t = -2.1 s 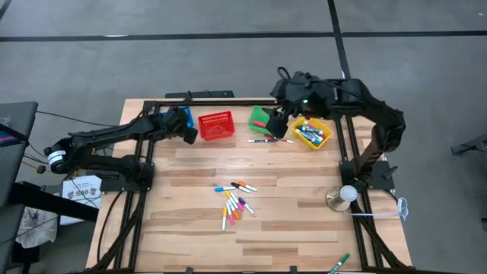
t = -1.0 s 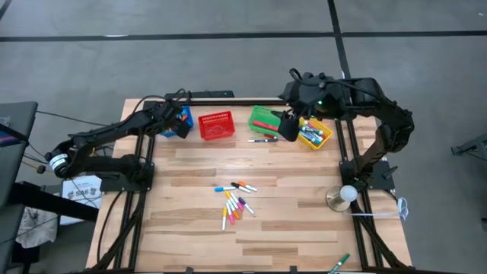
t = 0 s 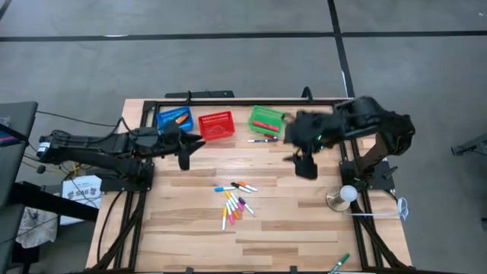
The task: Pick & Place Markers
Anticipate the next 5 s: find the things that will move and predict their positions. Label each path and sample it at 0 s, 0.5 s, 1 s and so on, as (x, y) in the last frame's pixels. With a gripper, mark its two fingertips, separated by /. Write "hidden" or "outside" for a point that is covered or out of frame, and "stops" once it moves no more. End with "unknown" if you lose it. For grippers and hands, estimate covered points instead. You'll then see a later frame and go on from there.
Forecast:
robot's left gripper: (204, 138)/(206, 142) (205, 145)/(207, 149) (206, 148)/(207, 152) (206, 147)/(207, 152) (212, 151)/(213, 155) stops
robot's right gripper: (284, 160)/(284, 144) (304, 207)/(301, 192) (299, 216)/(299, 203) (312, 251)/(307, 239) (330, 272)/(324, 260) outside outside/(325, 268) outside/(327, 271) (327, 272)/(324, 267) (320, 265)/(320, 264) (308, 255)/(307, 254)

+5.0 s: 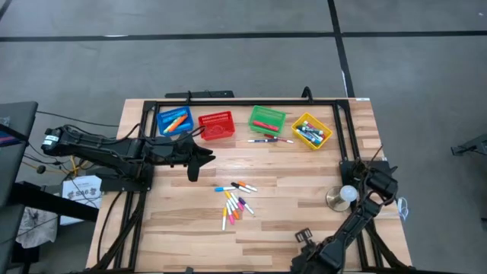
robot's left gripper: (214, 153)/(215, 157) (214, 157)/(215, 161) (214, 167)/(214, 171) (213, 170)/(213, 175) (213, 168)/(214, 173) (213, 168)/(214, 172) (213, 168)/(214, 172) (213, 167)/(214, 172) (213, 167)/(214, 172) (205, 161)/(204, 166) (185, 148)/(183, 153)
robot's right gripper: (308, 255)/(307, 254) (301, 238)/(301, 236) (291, 222)/(291, 221) (276, 202)/(276, 202) (278, 194)/(278, 194) (289, 205)/(287, 196) (286, 200)/(285, 192) (286, 194)/(286, 193) (282, 193)/(282, 192) (265, 185)/(265, 184) (245, 159)/(245, 157)

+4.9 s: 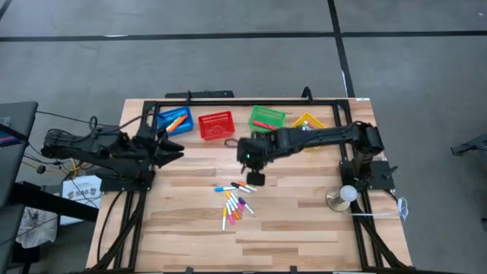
green-capped marker: hidden (234, 123) (230, 111) (223, 118) (219, 121) (217, 123) (217, 124) (217, 126) (219, 146) (231, 151) (231, 151)
robot's left gripper: (186, 149)/(184, 154) (186, 146)/(185, 152) (186, 126)/(189, 132) (204, 120)/(206, 126) (210, 120)/(213, 128) (217, 116)/(219, 124) (220, 118)/(221, 121) (219, 119)/(219, 120) (219, 119)/(219, 119) (215, 117)/(215, 117) (213, 129)/(214, 132)
robot's right gripper: (248, 163)/(248, 162) (234, 129)/(234, 128) (228, 110)/(228, 108) (220, 119)/(220, 117) (215, 124)/(215, 122) (215, 124)/(215, 123) (214, 124)/(215, 122) (212, 127)/(212, 124) (214, 127)/(215, 116) (231, 122)/(233, 110) (241, 153)/(240, 143)

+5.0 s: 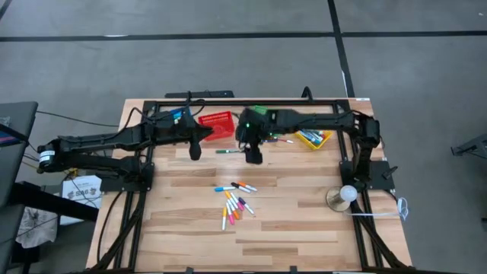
green-capped marker: (231, 151) (231, 151) (231, 151) (230, 151) (229, 152) (227, 150) (224, 141) (223, 138) (222, 135) (219, 130) (218, 129)
robot's left gripper: (213, 129)/(214, 131) (214, 133)/(215, 137) (216, 137)/(217, 141) (217, 138)/(218, 142) (217, 138)/(218, 142) (214, 137)/(215, 141) (207, 129)/(208, 139) (205, 125)/(207, 135) (206, 123)/(208, 134) (206, 124)/(208, 135) (216, 124)/(218, 134)
robot's right gripper: (241, 152)/(241, 141) (234, 155)/(235, 145) (232, 159)/(233, 149) (235, 155)/(235, 154) (234, 154)/(234, 154) (231, 153)/(231, 153) (230, 144)/(230, 143) (230, 141)/(230, 140) (229, 138)/(229, 137) (225, 133)/(225, 132) (225, 133)/(225, 132)

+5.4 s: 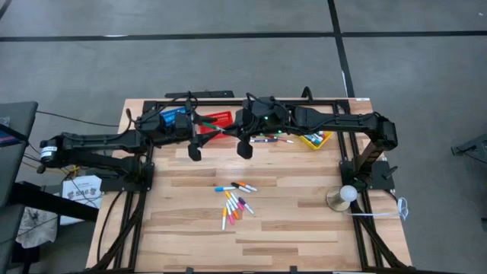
green-capped marker: (217, 128) (216, 126) (216, 126) (216, 126) (216, 126) (216, 126) (216, 124) (215, 118) (211, 109) hidden hidden
robot's left gripper: (219, 120)/(220, 132) (222, 120)/(223, 131) (222, 122)/(222, 126) (222, 123)/(222, 125) (222, 124)/(222, 126) (222, 124)/(222, 126) (221, 120)/(221, 122) (219, 113)/(219, 114) (215, 103)/(215, 105) (214, 109)/(216, 111) (218, 115)/(218, 116)
robot's right gripper: (223, 132)/(224, 131) (222, 130)/(223, 129) (221, 129)/(221, 128) (221, 129)/(221, 127) (221, 130)/(221, 127) (221, 131)/(221, 128) (221, 131)/(221, 127) (222, 128)/(223, 117) (230, 118)/(232, 105) (242, 117)/(245, 106) (248, 122)/(250, 111)

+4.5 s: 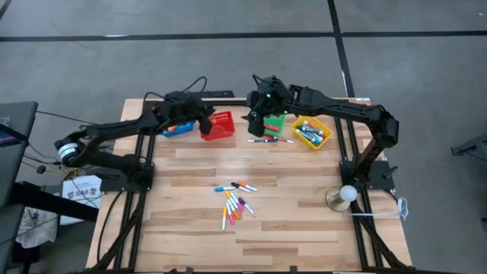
robot's left gripper: (214, 109)/(216, 111) (218, 115)/(218, 116) (216, 112)/(217, 113) (217, 142)/(217, 144) (214, 176)/(213, 179) (214, 179)/(213, 181) (215, 160)/(216, 162) (216, 151)/(216, 153) stops
robot's right gripper: (242, 117)/(245, 106) (248, 122)/(250, 111) (253, 136)/(255, 126) (245, 159)/(247, 150) (244, 179)/(247, 171) (254, 168)/(256, 162) (262, 154)/(262, 147) (258, 151)/(257, 145) (255, 146)/(254, 141) (257, 148)/(256, 143) (257, 158)/(257, 155)

